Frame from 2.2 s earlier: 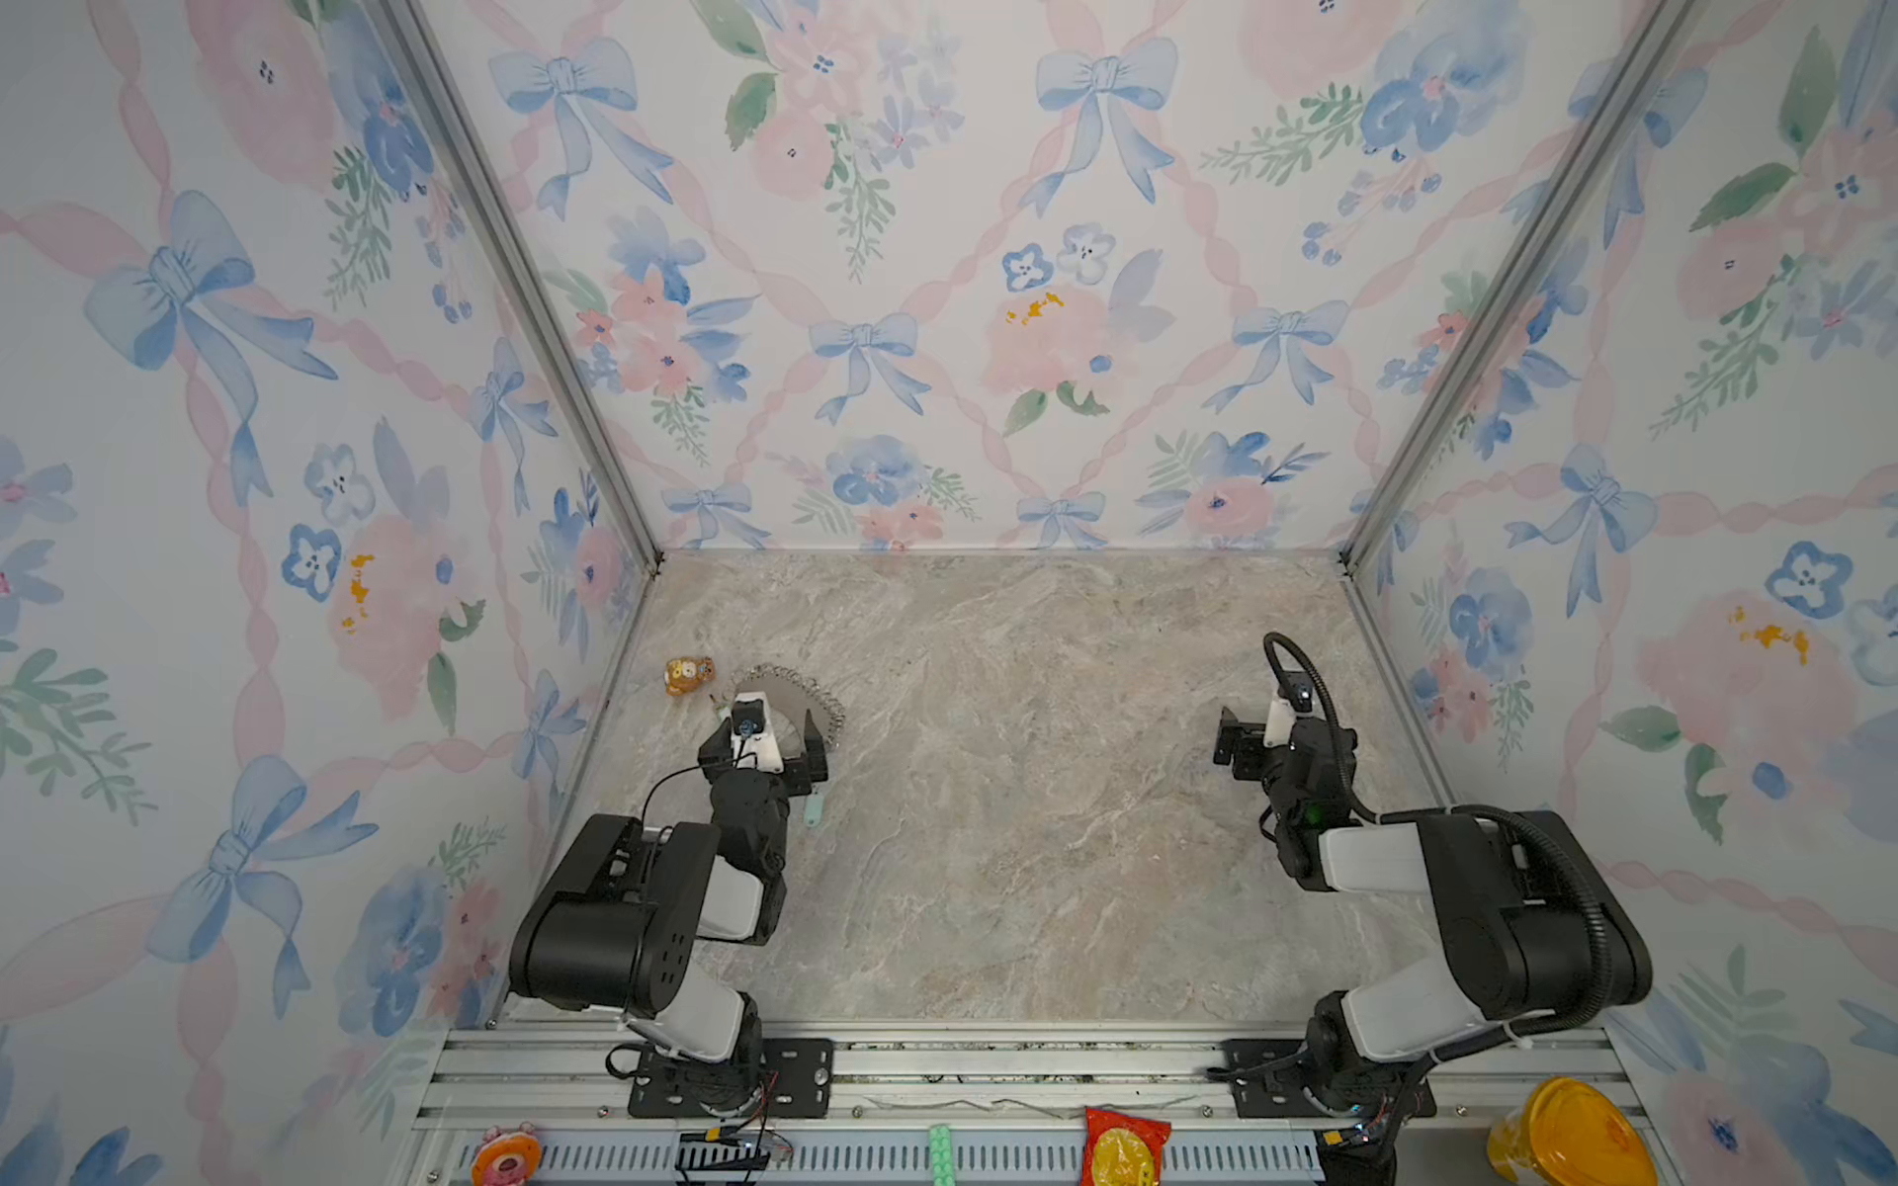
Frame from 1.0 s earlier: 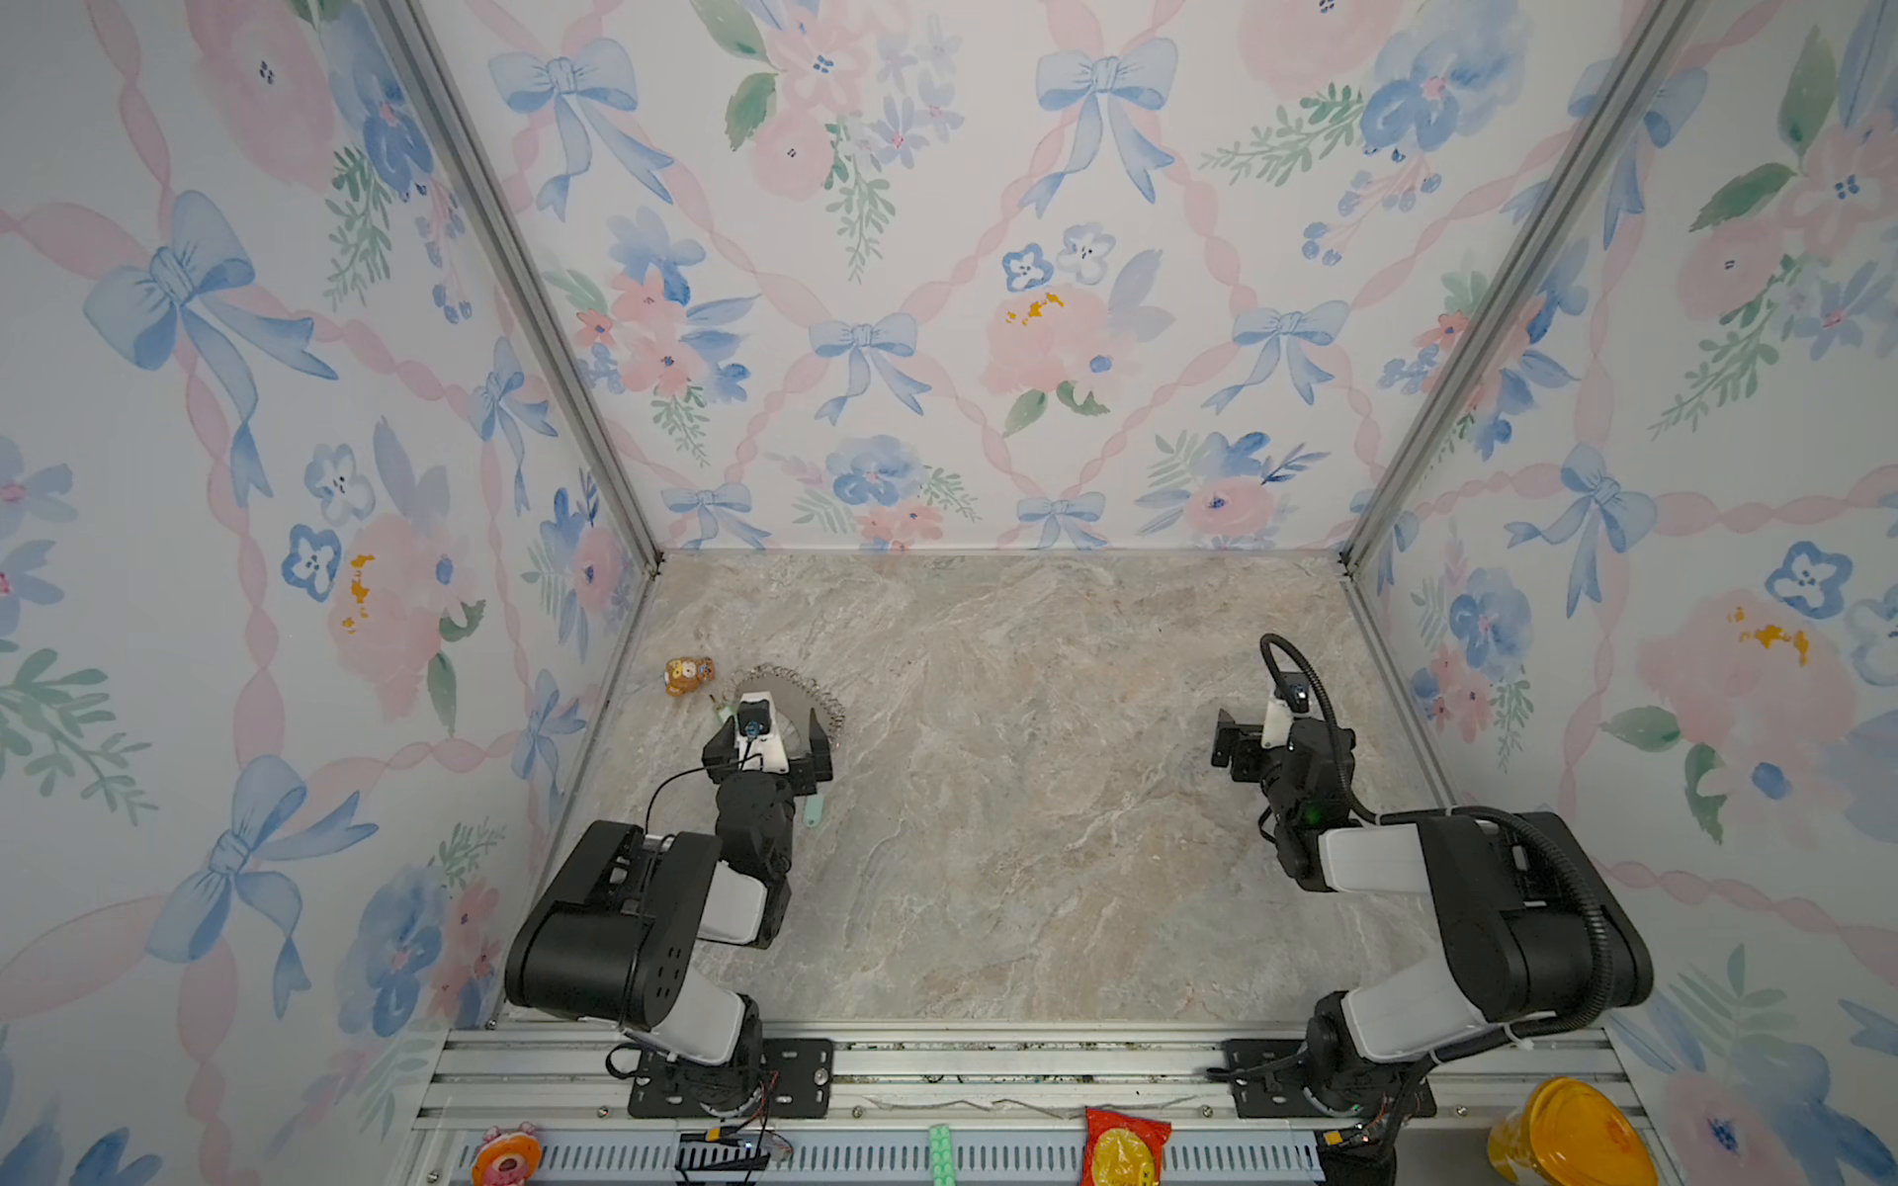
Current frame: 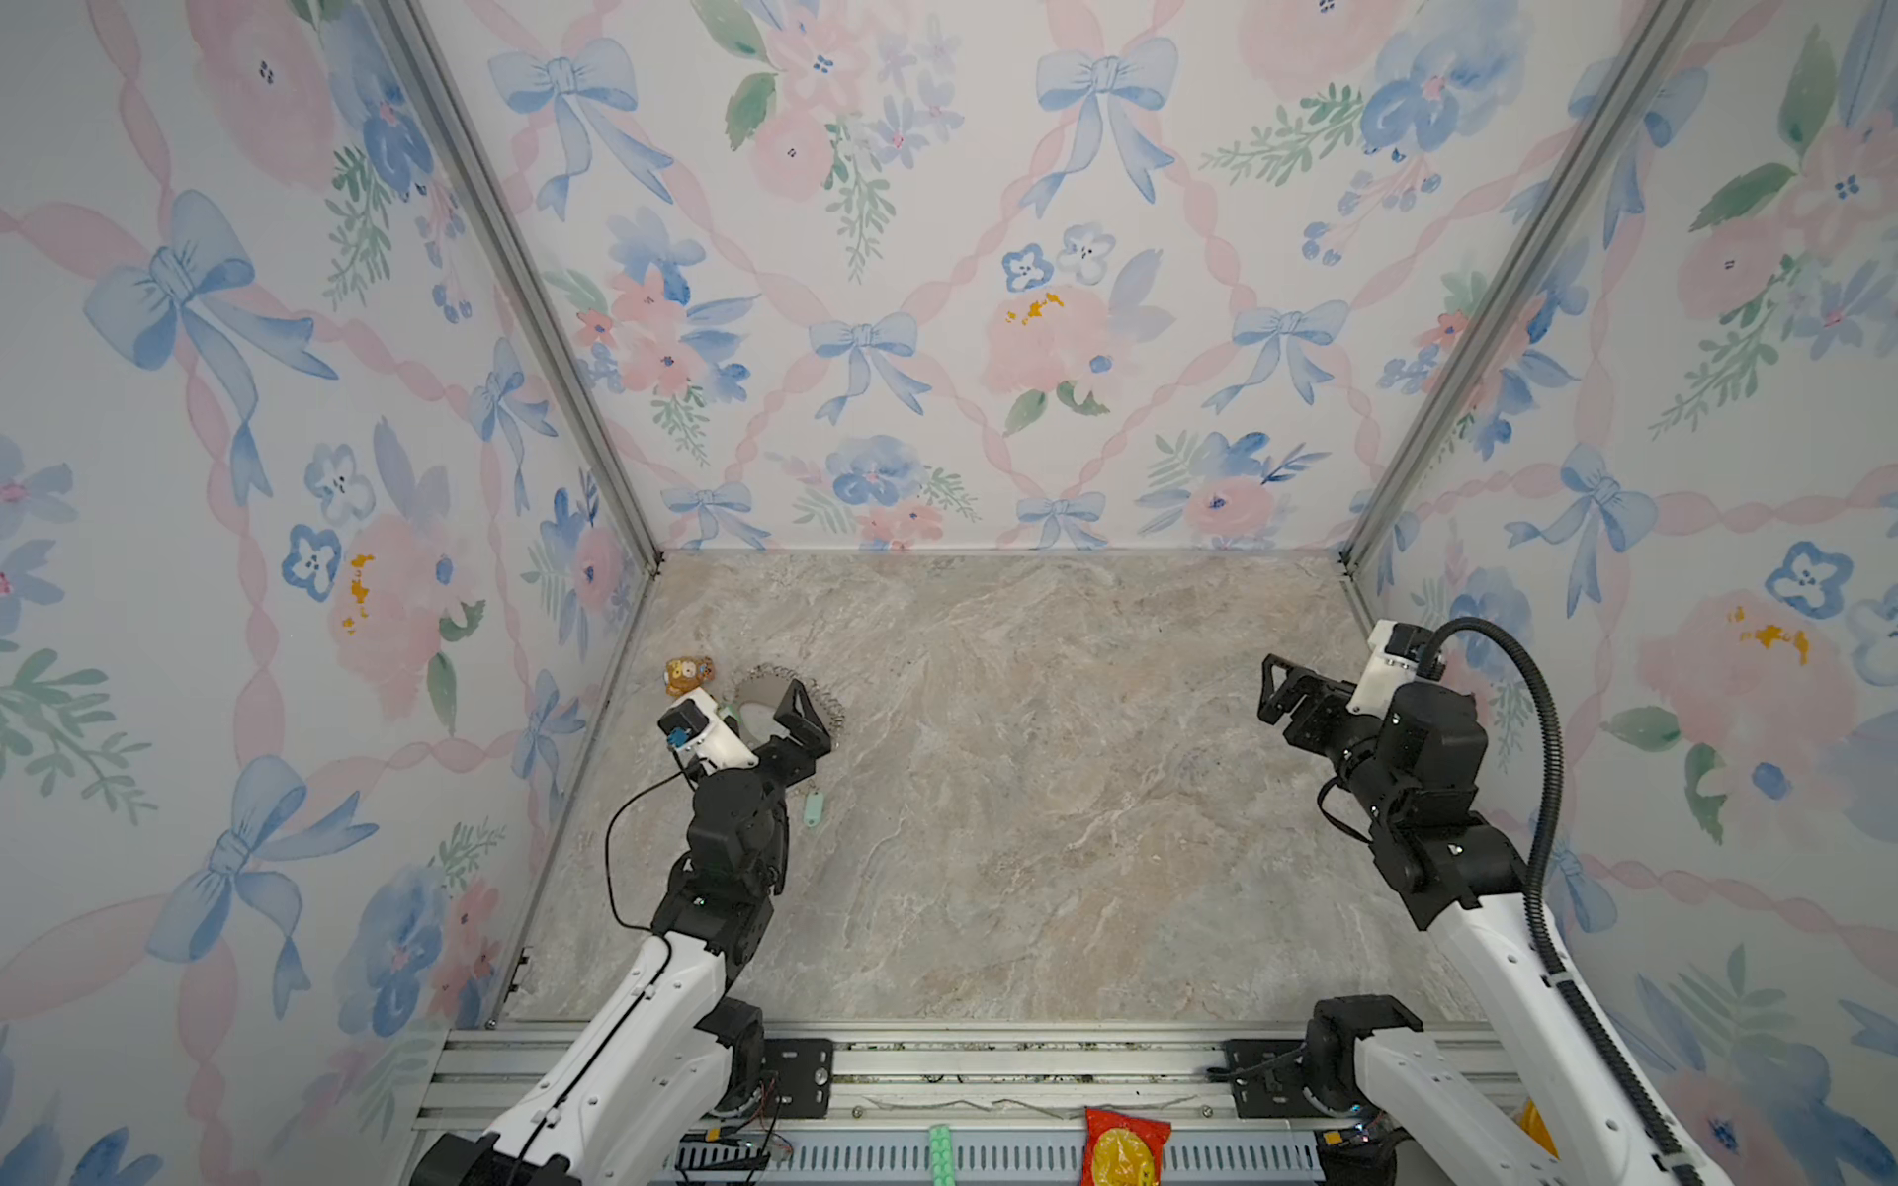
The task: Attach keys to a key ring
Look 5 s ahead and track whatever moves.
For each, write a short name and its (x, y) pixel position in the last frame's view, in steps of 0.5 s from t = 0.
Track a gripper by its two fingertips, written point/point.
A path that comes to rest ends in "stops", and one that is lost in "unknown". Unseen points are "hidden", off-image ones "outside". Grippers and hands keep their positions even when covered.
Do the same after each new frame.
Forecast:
large grey metal key ring: (786, 706) (789, 709) (792, 712) (795, 715) hidden hidden hidden (1017, 804) stops
key with bright green tag: hidden hidden hidden hidden hidden (889, 732) (928, 777) hidden (928, 777) stops
robot's left gripper: (733, 717)/(796, 684) (780, 684)/(846, 655) (764, 697)/(824, 665) (785, 708)/(840, 677) (904, 711)/(961, 699) (1017, 779)/(1079, 785) (967, 799)/(1033, 799) (895, 764)/(962, 749) (791, 780)/(854, 748) (806, 796)/(863, 768) (859, 744)/(908, 727)
robot's right gripper: (1270, 659)/(1339, 684) (1205, 709)/(1277, 727) (1147, 742)/(1223, 740) (1159, 732)/(1237, 735) (1235, 724)/(1310, 753) (1239, 728)/(1314, 760) (1202, 731)/(1274, 757) (1162, 739)/(1234, 757) stops

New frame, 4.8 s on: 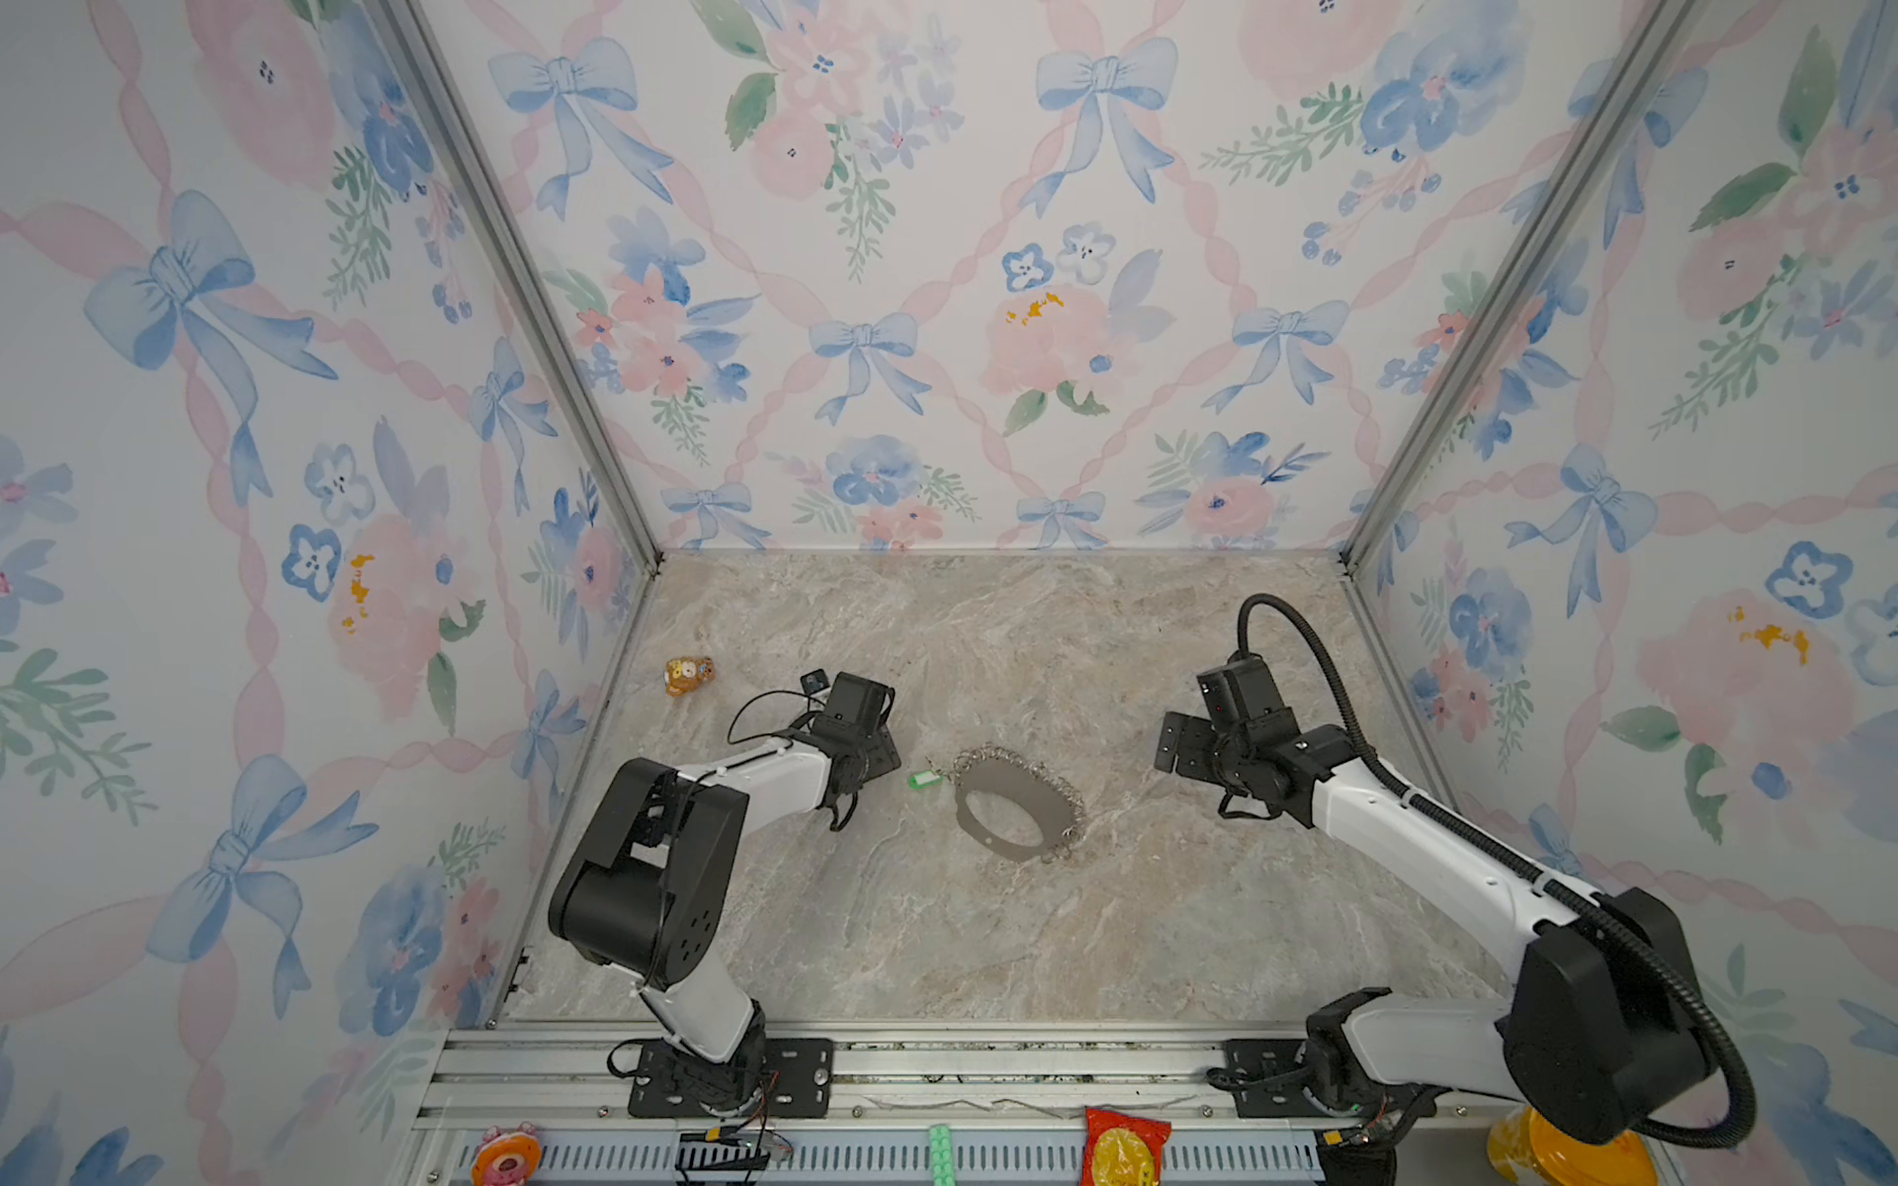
robot's left gripper: (830, 769)/(880, 748) (884, 729)/(932, 715) (802, 700)/(857, 674) (834, 731)/(881, 711) (906, 716)/(950, 702) (888, 729)/(938, 714) (864, 746)/(920, 723) (870, 741)/(920, 720) (873, 729)/(918, 710) (888, 710)/(932, 693) (998, 712)/(1043, 704)
robot's right gripper: (1165, 741)/(1238, 758) (1172, 737)/(1246, 755) (1174, 737)/(1247, 754) (1174, 737)/(1247, 754) (1176, 736)/(1250, 754) (1179, 739)/(1253, 757) (1179, 739)/(1252, 757) (1180, 739)/(1254, 758) (1181, 739)/(1255, 758) (1182, 739)/(1256, 758) (1206, 735)/(1281, 758)

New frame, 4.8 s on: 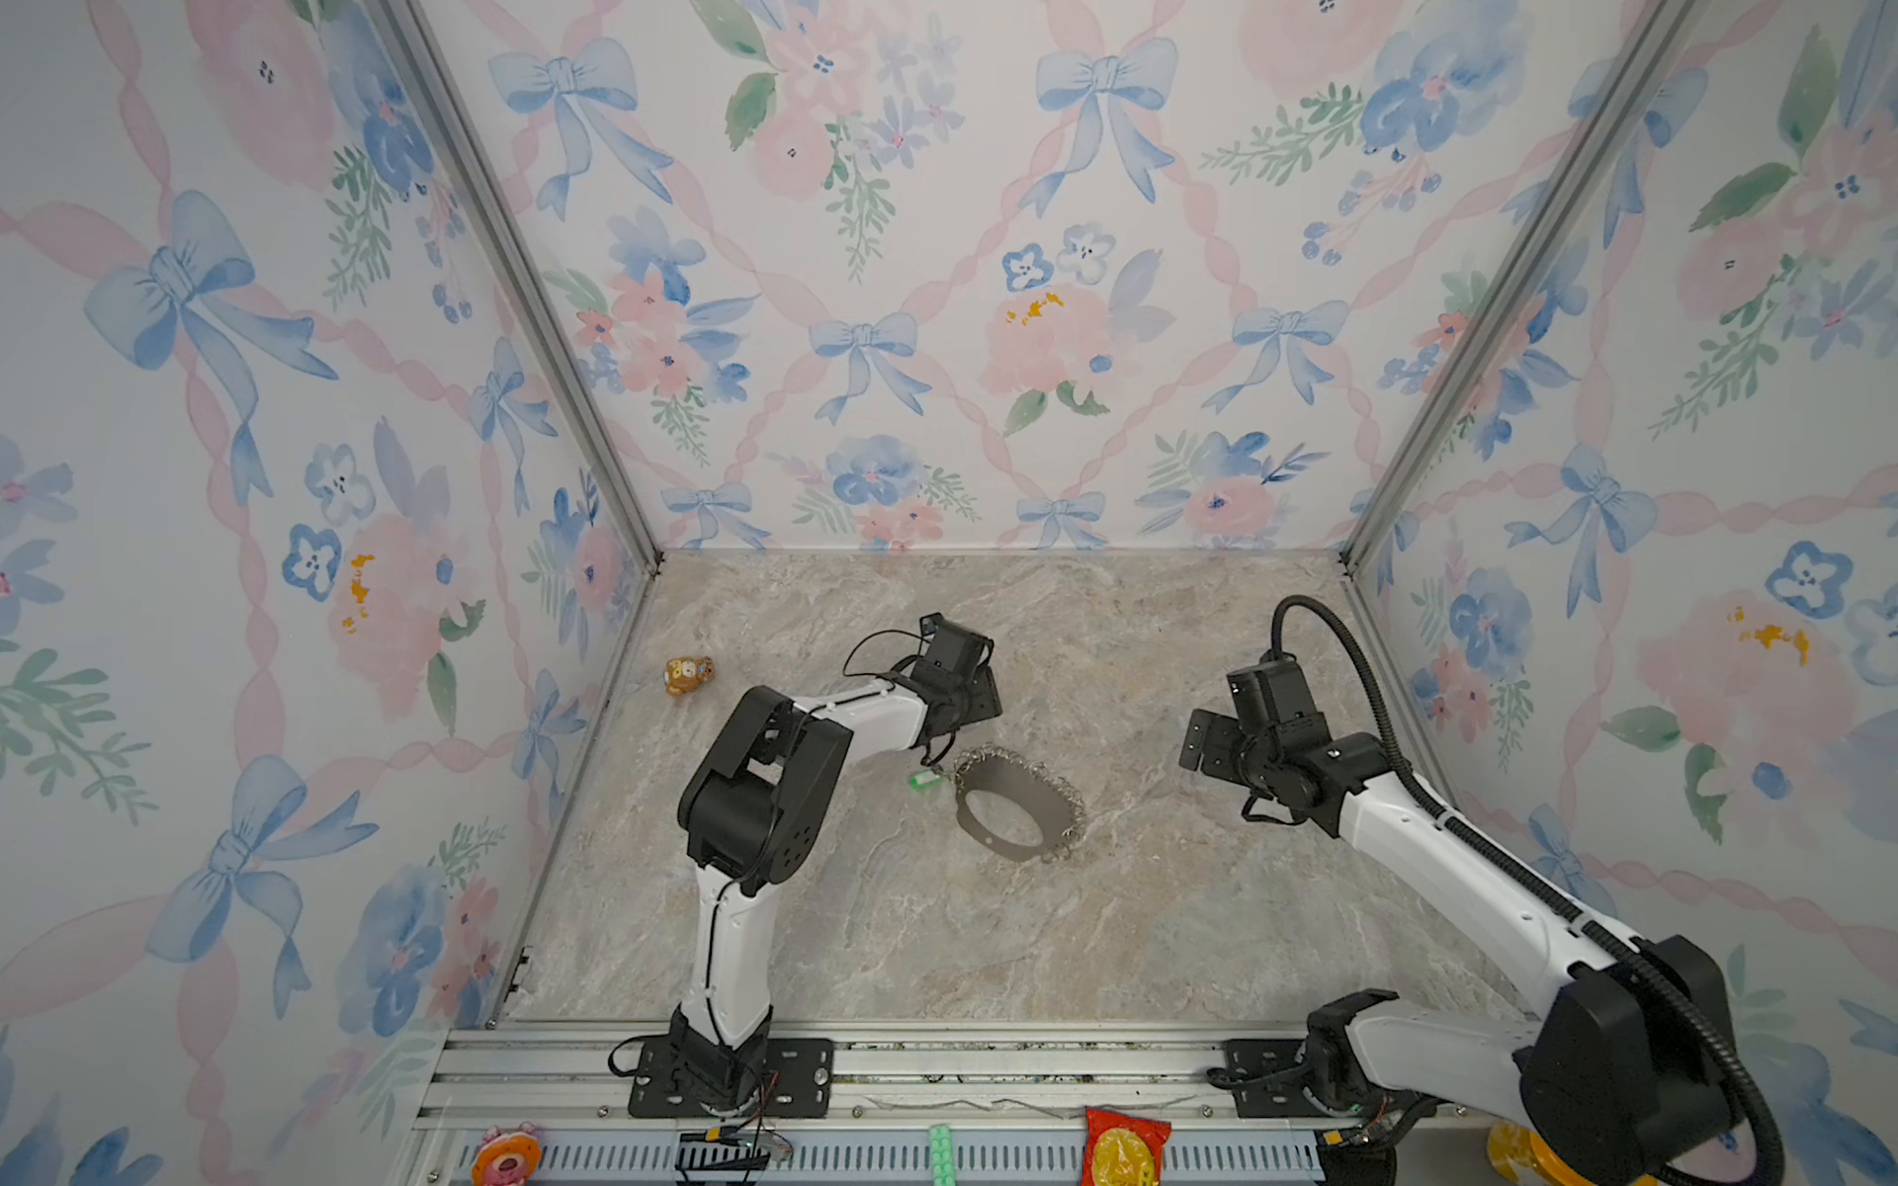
large grey metal key ring: (1017, 804) (1017, 804) (1017, 804) (1016, 804) (1004, 811) (988, 820) (976, 827) stops
robot's left gripper: (947, 705)/(991, 694) (1064, 721)/(1111, 717) (936, 697)/(998, 683) (828, 784)/(887, 760) (817, 792)/(871, 762) (884, 758)/(930, 745) (945, 741)/(982, 742) (952, 738)/(976, 739) (950, 752)/(973, 754) stops
robot's right gripper: (1194, 737)/(1269, 758) (1202, 742)/(1277, 764) (1109, 783)/(1179, 784) (1031, 799)/(1099, 792) (990, 851)/(1052, 830) (996, 794)/(1059, 779) (1061, 782)/(1125, 780) stops

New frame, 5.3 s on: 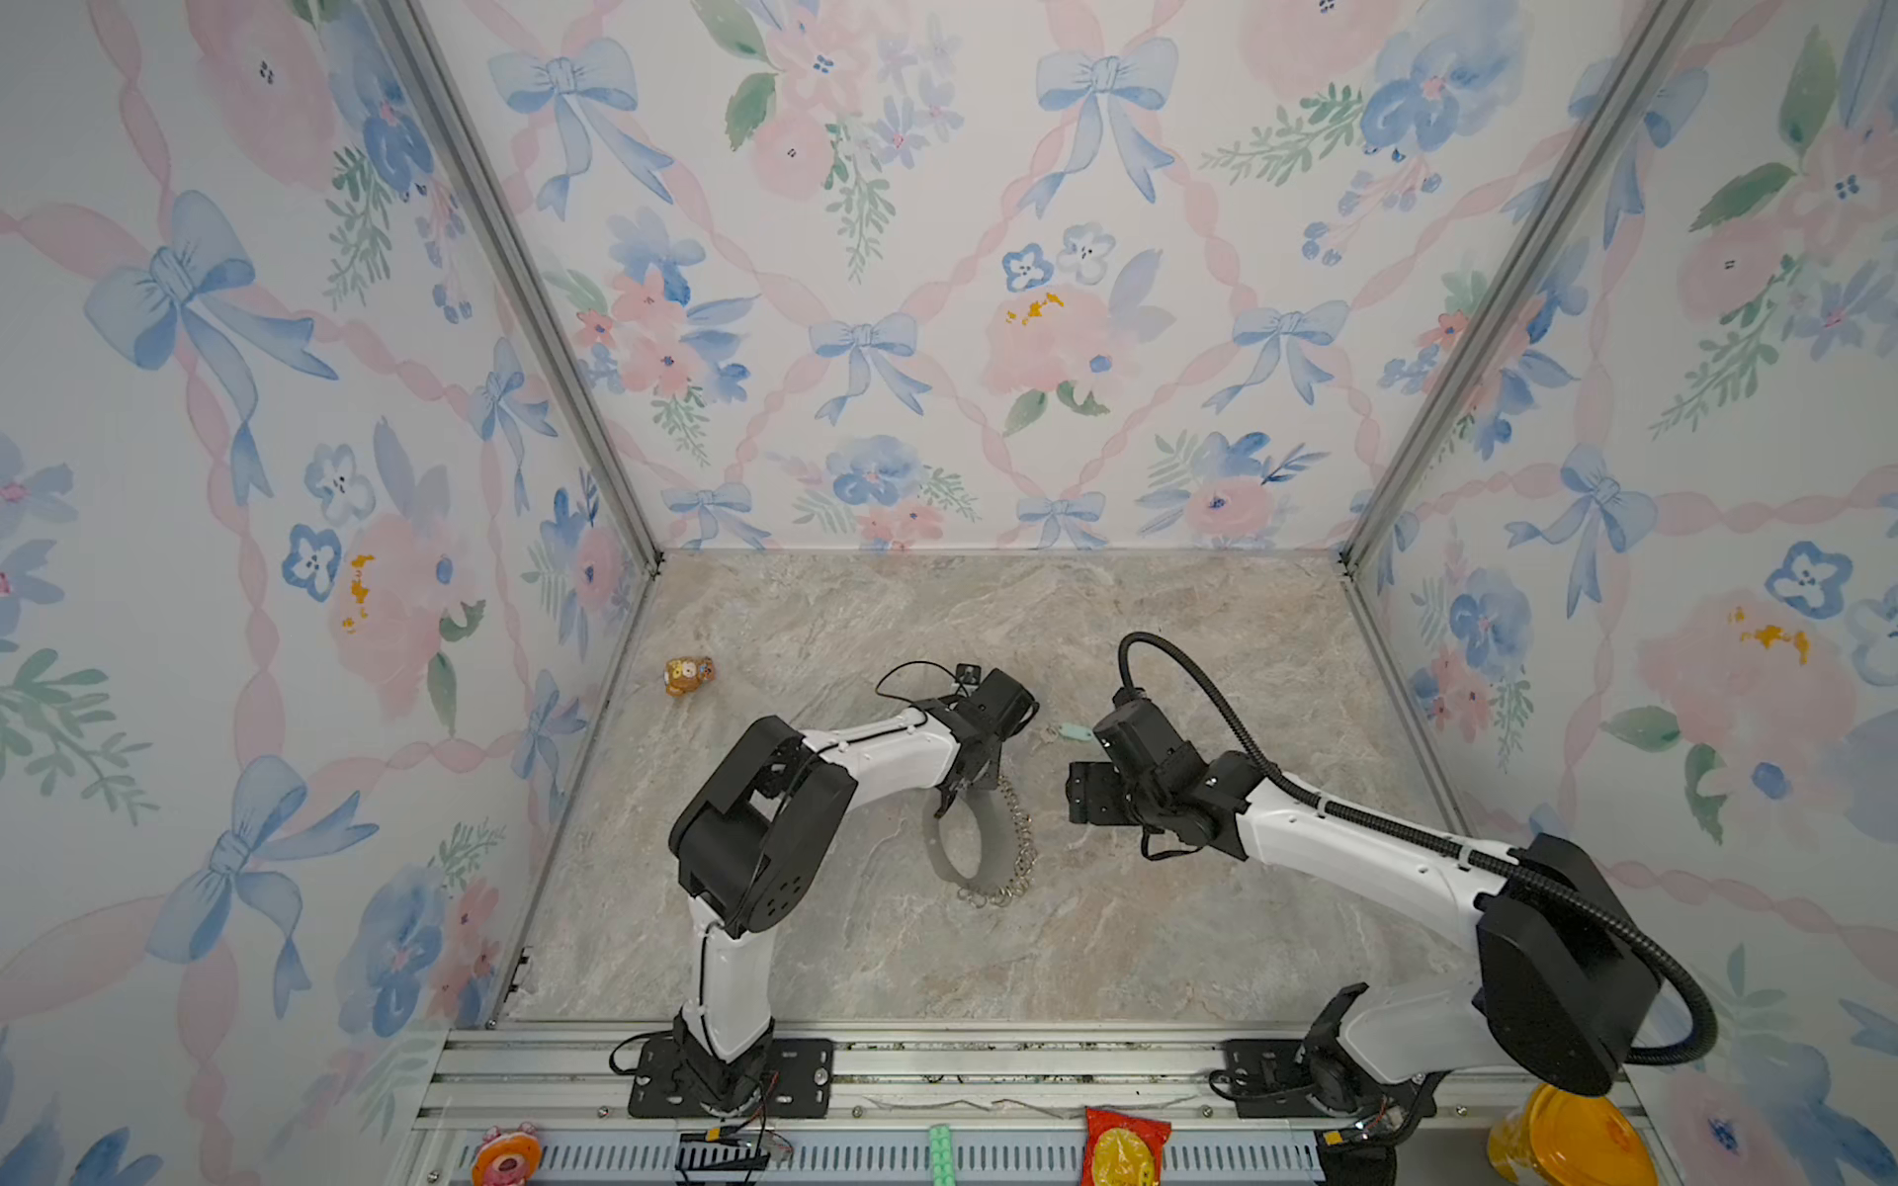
large grey metal key ring: (982, 839) (985, 842) (985, 842) (985, 842) (985, 842) (985, 842) (1005, 834) (1027, 827) (1044, 827) (1061, 827) (1069, 834)
key with bright green tag: hidden hidden hidden hidden hidden hidden hidden (955, 809) (1001, 815) (1046, 821) (1072, 826)
robot's left gripper: (946, 759)/(964, 762) (951, 762)/(966, 764) (949, 771)/(970, 776) (942, 756)/(971, 762) (945, 749)/(971, 756) (945, 771)/(968, 778) (956, 779)/(968, 782) (961, 783)/(963, 783) (988, 741)/(990, 741) (1048, 732)/(1049, 734) (1062, 777)/(1063, 779)
robot's right gripper: (1070, 787)/(1134, 788) (1072, 788)/(1135, 789) (1076, 786)/(1140, 787) (1079, 784)/(1143, 785) (1079, 784)/(1143, 785) (1080, 786)/(1145, 787) (1079, 785)/(1144, 785) (1082, 784)/(1147, 785) (1078, 763)/(1136, 743) (1078, 764)/(1101, 738) (1085, 770)/(1090, 751)

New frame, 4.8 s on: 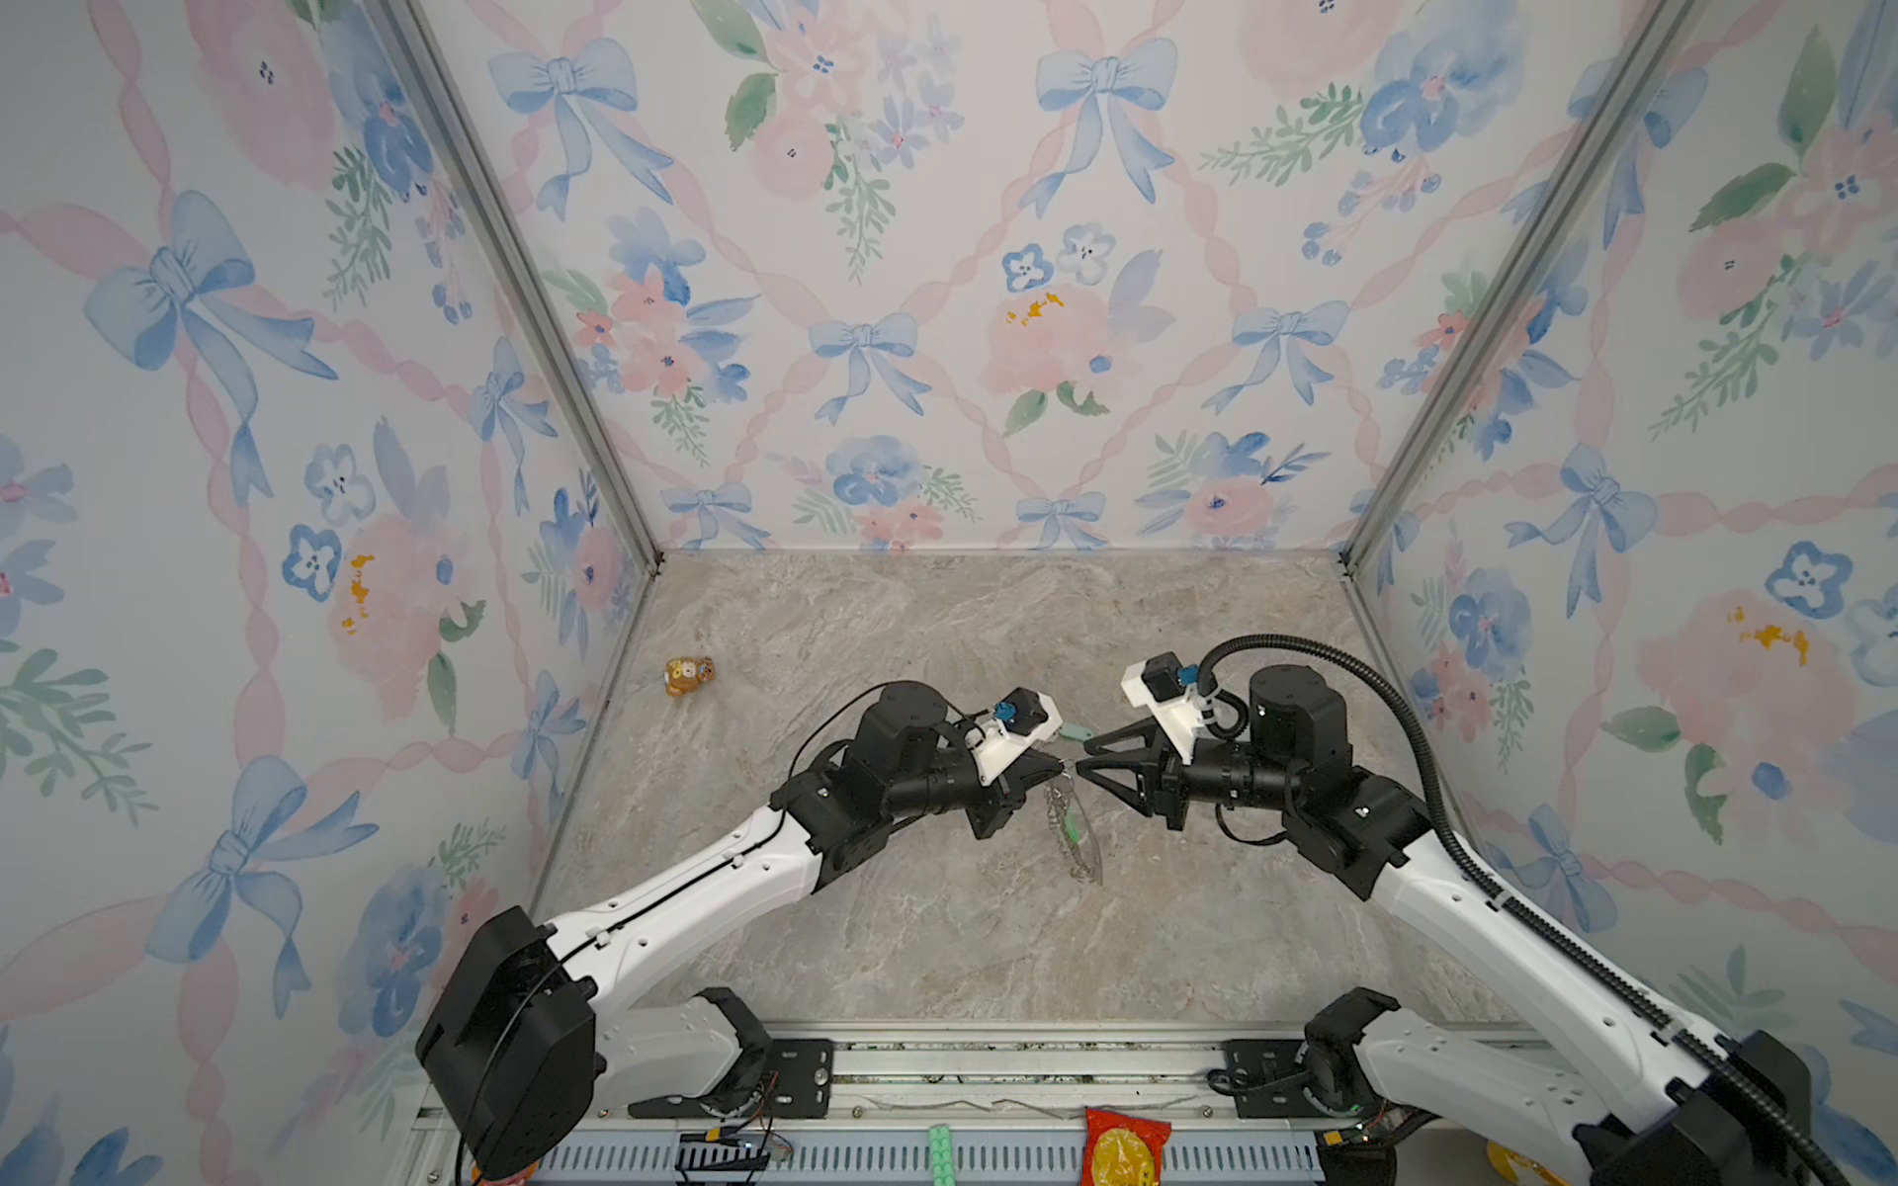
large grey metal key ring: (1071, 827) (1066, 844) (1062, 860) (1056, 865) (1050, 860) (1056, 884) (1060, 863) (1061, 853) stops
robot's left gripper: (1059, 765)/(1060, 767) (1066, 783)/(1066, 785) (1064, 788)/(1065, 790) (1061, 787)/(1062, 789) (1056, 787)/(1059, 800) (1065, 815)/(1065, 817) (1070, 810)/(1071, 812) (1067, 795)/(1067, 796) (1069, 804)/(1069, 806) stops
robot's right gripper: (1079, 765)/(1087, 746) (1079, 784)/(1080, 768) (1071, 792)/(1072, 785) (1070, 790)/(1070, 790) (1063, 797)/(1063, 796) (1066, 813)/(1066, 812) (1104, 784)/(1118, 756) (1088, 792)/(1093, 768) (1079, 814)/(1080, 796) stops

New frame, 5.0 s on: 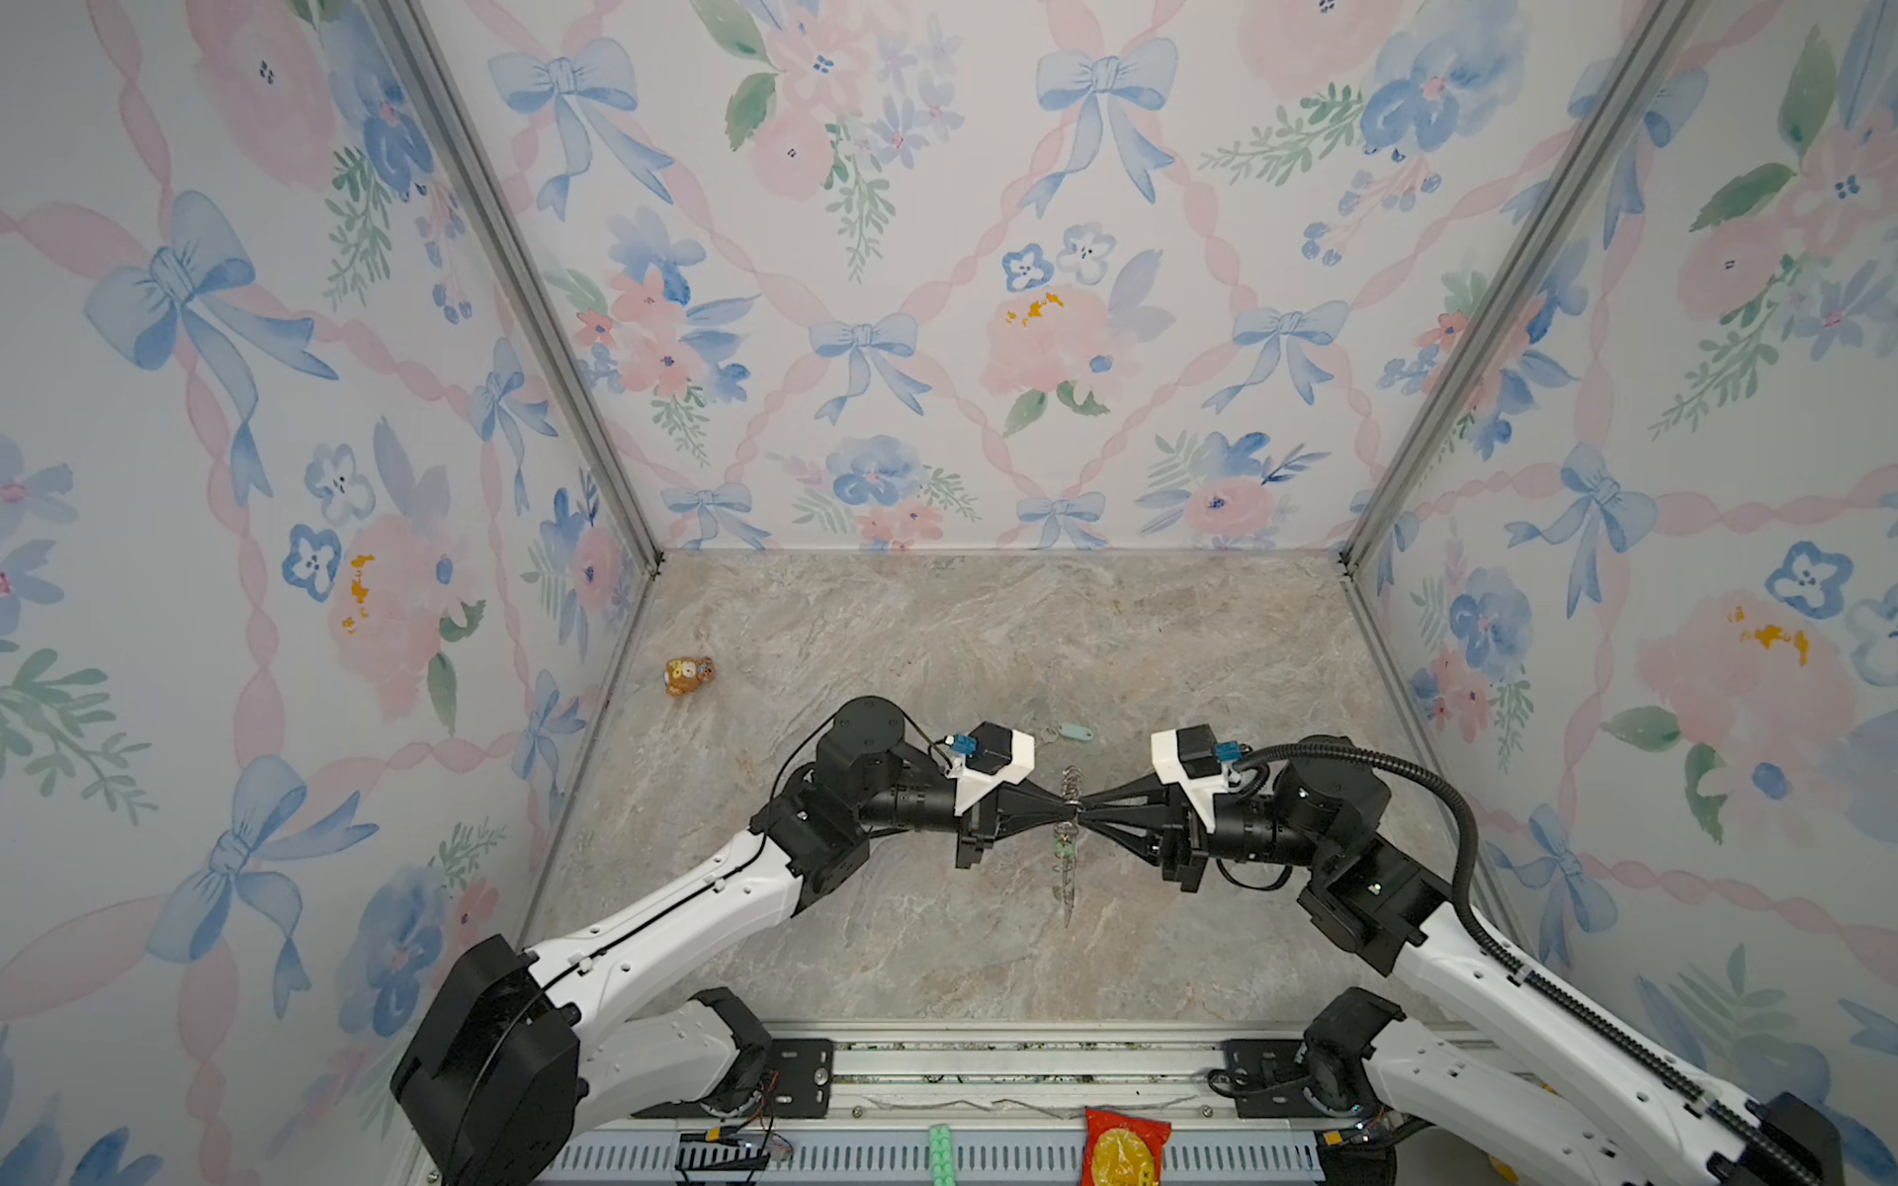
large grey metal key ring: (1068, 848) (1068, 842) (1074, 855) (1079, 848) (1037, 866) (1056, 854) (1081, 824) (1062, 854) (1037, 887) (1036, 898) (1053, 898)
key with bright green tag: (1068, 842) (1065, 842) (1047, 853) (1048, 845) (1038, 847) hidden hidden (1065, 857) (1034, 871) (1039, 884) (1056, 887)

